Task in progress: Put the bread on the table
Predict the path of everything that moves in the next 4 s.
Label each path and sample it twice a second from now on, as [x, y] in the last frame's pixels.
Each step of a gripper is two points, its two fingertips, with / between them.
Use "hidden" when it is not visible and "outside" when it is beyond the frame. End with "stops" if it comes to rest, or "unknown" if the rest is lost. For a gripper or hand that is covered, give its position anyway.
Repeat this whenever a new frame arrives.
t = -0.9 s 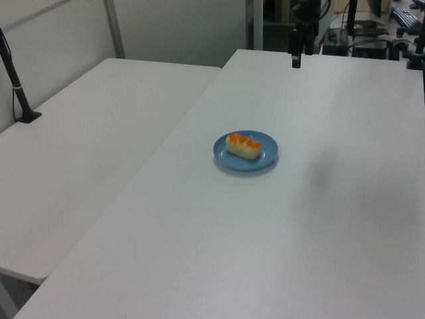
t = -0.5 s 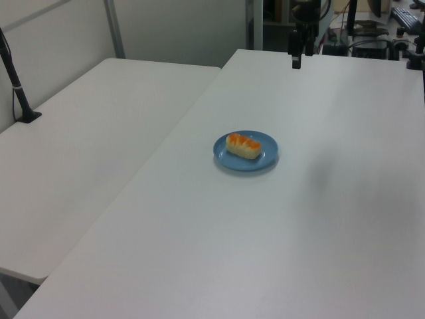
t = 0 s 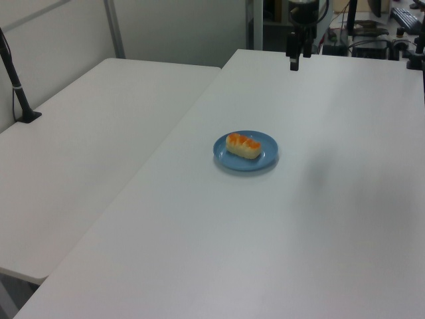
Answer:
bread loaf: [243, 146] [243, 146] [242, 146] [240, 147] [246, 124] [267, 101] [275, 101] stops
gripper: [306, 59]/[294, 71] [287, 78]/[274, 90] [258, 121]/[244, 134] [248, 145]/[235, 158] [248, 127]/[243, 133] [273, 98]/[269, 105] [278, 95]/[270, 110] [281, 70]/[270, 84] [316, 42]/[307, 54]

